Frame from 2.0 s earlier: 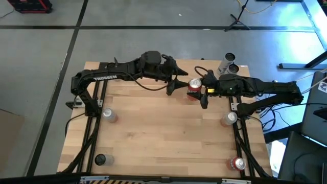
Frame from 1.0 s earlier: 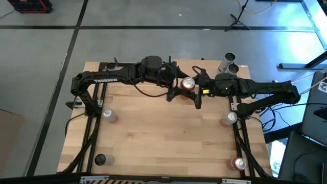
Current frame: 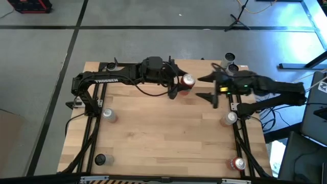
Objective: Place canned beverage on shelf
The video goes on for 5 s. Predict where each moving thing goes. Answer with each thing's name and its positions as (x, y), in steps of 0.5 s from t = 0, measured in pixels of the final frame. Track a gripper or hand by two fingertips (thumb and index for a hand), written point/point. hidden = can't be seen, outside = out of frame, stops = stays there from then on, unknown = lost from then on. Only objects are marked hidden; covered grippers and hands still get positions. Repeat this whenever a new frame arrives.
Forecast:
red soda can: (186, 84) (196, 74) (206, 67) (206, 66) (207, 68) stops
human hand on the right: outside outside outside (299, 27)/(296, 31) (269, 15)/(266, 19) (244, 5)/(241, 8) (234, 1)/(230, 2) outside (219, 1)/(217, 3) (219, 1)/(217, 3) (217, 13)/(216, 16)
robot's left gripper: (189, 75)/(191, 84) (198, 64)/(201, 72) (207, 58)/(211, 65) (208, 57)/(212, 64) (207, 60)/(211, 67) (207, 60)/(211, 67) (208, 60)/(213, 69) (210, 58)/(215, 68) (208, 55)/(212, 66) (198, 59)/(202, 72) (176, 76)/(181, 88)
robot's right gripper: (196, 93)/(198, 80) (215, 93)/(215, 80) stops

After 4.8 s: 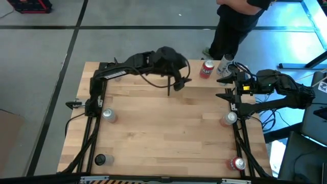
red soda can: (236, 164) (236, 164) (236, 164) (236, 164) (236, 164) (236, 164) (236, 164) hidden hidden hidden (202, 144)
human hand on the right: (219, 1)/(217, 3) (215, 31)/(216, 36) (228, 28)/(230, 33) (242, 24)/(243, 29) (249, 24)/(251, 28) (251, 23)/(252, 27) (237, 22)/(238, 26) (233, 22)/(234, 28) (231, 22)/(234, 30) (230, 22)/(234, 32) (231, 23)/(236, 34)
robot's left gripper: (186, 67)/(190, 80) (168, 85)/(172, 99) (152, 90)/(154, 105) (138, 97)/(139, 111) (142, 104)/(142, 118) (142, 105)/(142, 120) stops
robot's right gripper: (215, 95)/(216, 82) (215, 95)/(216, 82) (206, 101)/(207, 89) (198, 125)/(200, 113) (216, 155)/(219, 143) (237, 171)/(238, 157) (241, 173)/(242, 158) (239, 170)/(241, 156) (239, 170)/(241, 157) (235, 169)/(235, 158) (208, 147)/(206, 136)

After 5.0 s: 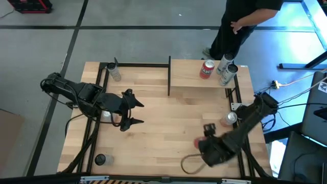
red soda can: (202, 144) hidden hidden hidden hidden (191, 124) (191, 124) hidden hidden (195, 102) (200, 89)
robot's right gripper: (208, 147)/(206, 136) (197, 131)/(193, 122) (197, 126)/(193, 118) (196, 127)/(190, 116) (196, 125)/(196, 112) (198, 122)/(202, 111) (190, 125)/(195, 115) (189, 127)/(193, 116) (192, 125)/(195, 116) (197, 116)/(199, 106) (202, 90)/(205, 81)

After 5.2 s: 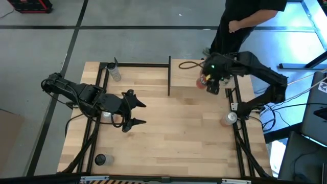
red soda can: (204, 80) (211, 78) stops
human hand on the right: (229, 24)/(230, 32) (229, 24)/(230, 32) (228, 24)/(229, 32) (223, 21)/(225, 28) (211, 13)/(212, 18) (185, 6)/(187, 10) (165, 5)/(167, 9) outside outside outside outside
robot's left gripper: (146, 107)/(146, 121) (146, 106)/(147, 120) (147, 106)/(147, 120) (147, 106)/(147, 120) (147, 106)/(147, 120) (147, 106)/(147, 120) (147, 105)/(147, 120) (147, 106)/(147, 120) (141, 104)/(144, 117) (119, 99)/(124, 111) (110, 94)/(116, 104)
robot's right gripper: (206, 83)/(209, 73) (213, 80)/(215, 72) (210, 80)/(212, 72) (210, 79)/(214, 67) (209, 71)/(214, 59) (196, 65)/(202, 53) (199, 64)/(204, 52) (204, 64)/(208, 51) (184, 82)/(188, 69) (179, 112)/(180, 98) (179, 121)/(180, 107)

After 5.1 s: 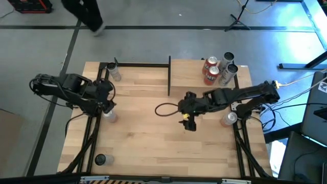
slim silver and pink can: (110, 116) (110, 116) (110, 116) (110, 116) (110, 116) hidden (128, 117) (148, 118) hidden hidden hidden
robot's left gripper: (110, 95)/(116, 104) (106, 94)/(114, 102) (104, 101)/(112, 109) (105, 108)/(112, 116) (105, 110)/(112, 119) (109, 113)/(113, 120) (122, 110)/(125, 118) (142, 110)/(144, 119) (155, 115)/(156, 124) (158, 119)/(160, 128) (159, 121)/(161, 131)
robot's right gripper: (179, 123)/(180, 109) (178, 131)/(180, 118) (179, 132)/(180, 118) (178, 131)/(180, 118) (178, 131)/(180, 118) (179, 133)/(180, 119) (181, 136)/(181, 122) (186, 125)/(186, 111) (195, 125)/(196, 113) stops

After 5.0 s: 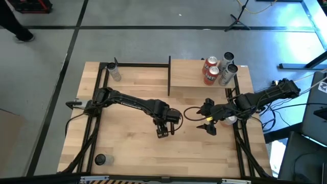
slim silver and pink can: hidden hidden (160, 126) (160, 126) (160, 126) (160, 126) (160, 126) (160, 126) (161, 125) (165, 122) (165, 115)
robot's left gripper: (159, 121)/(161, 131) (158, 119)/(160, 131) (156, 116)/(158, 128) (147, 115)/(148, 129) (138, 117)/(140, 129) (137, 116)/(139, 128) (138, 117)/(140, 129) (138, 117)/(140, 129) (138, 117)/(139, 130) (137, 117)/(138, 130) (134, 113)/(135, 126)
robot's right gripper: (197, 127)/(197, 114) (196, 126)/(197, 113) (195, 125)/(196, 113) (180, 127)/(181, 115) (172, 126)/(174, 114) (162, 129)/(164, 116) (158, 128)/(160, 116) (157, 129)/(160, 117) (159, 125)/(160, 118) (162, 123)/(164, 115) (163, 116)/(164, 107)

